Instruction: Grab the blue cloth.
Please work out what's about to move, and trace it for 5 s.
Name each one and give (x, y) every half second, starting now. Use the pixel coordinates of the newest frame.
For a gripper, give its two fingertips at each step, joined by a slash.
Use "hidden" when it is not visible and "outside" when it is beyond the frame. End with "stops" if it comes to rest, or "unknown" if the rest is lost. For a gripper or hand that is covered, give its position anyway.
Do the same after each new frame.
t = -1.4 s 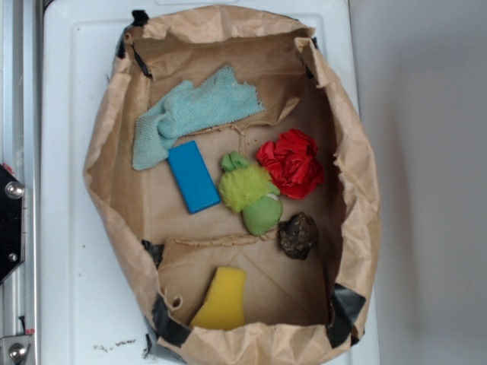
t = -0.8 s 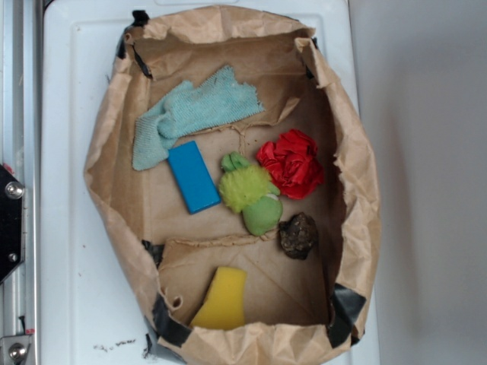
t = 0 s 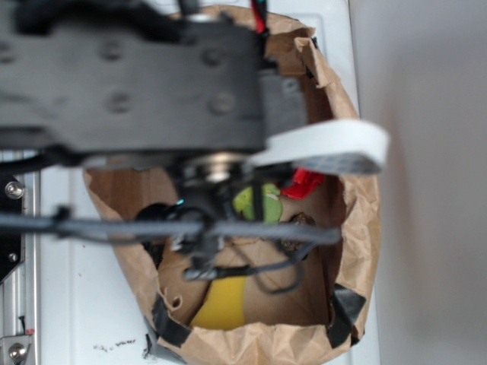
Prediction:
light blue cloth: hidden hidden (193, 116) (193, 116) (193, 116) (193, 116) (193, 116) (192, 116) (192, 116) (186, 124) (174, 141)
blue rectangular block: hidden hidden (193, 176) (193, 176) (193, 176) (193, 176) (187, 177) (179, 177) stops
green plush toy: (250, 194) (250, 194) (250, 194) (250, 194) (249, 193) (245, 193) (237, 195) (233, 193) (237, 192) stops
crumpled red paper: (291, 163) (291, 163) (291, 163) (291, 163) (292, 161) (288, 155) (283, 156) (288, 162) (291, 163) stops
robot's right gripper: (218, 119)/(218, 208) (230, 96)/(239, 180) (236, 94)/(247, 173) (245, 90)/(262, 160) (246, 69)/(266, 134) (242, 60)/(259, 124) (223, 80)/(232, 141) (223, 97)/(227, 130) (220, 106)/(222, 123) (212, 105)/(215, 125) (209, 117)/(211, 141)

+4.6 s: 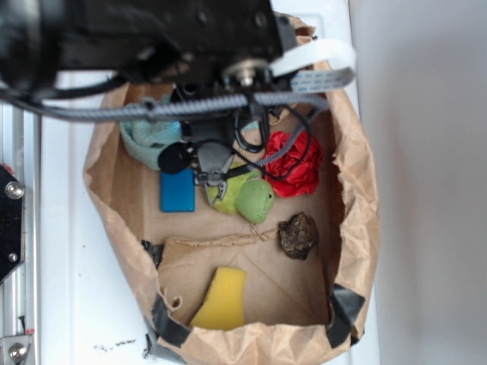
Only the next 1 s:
light blue cloth: (185, 126) (172, 145) (186, 151)
robot's right gripper: (212, 109)/(214, 130) (207, 118)/(209, 143) (245, 139)/(248, 164)

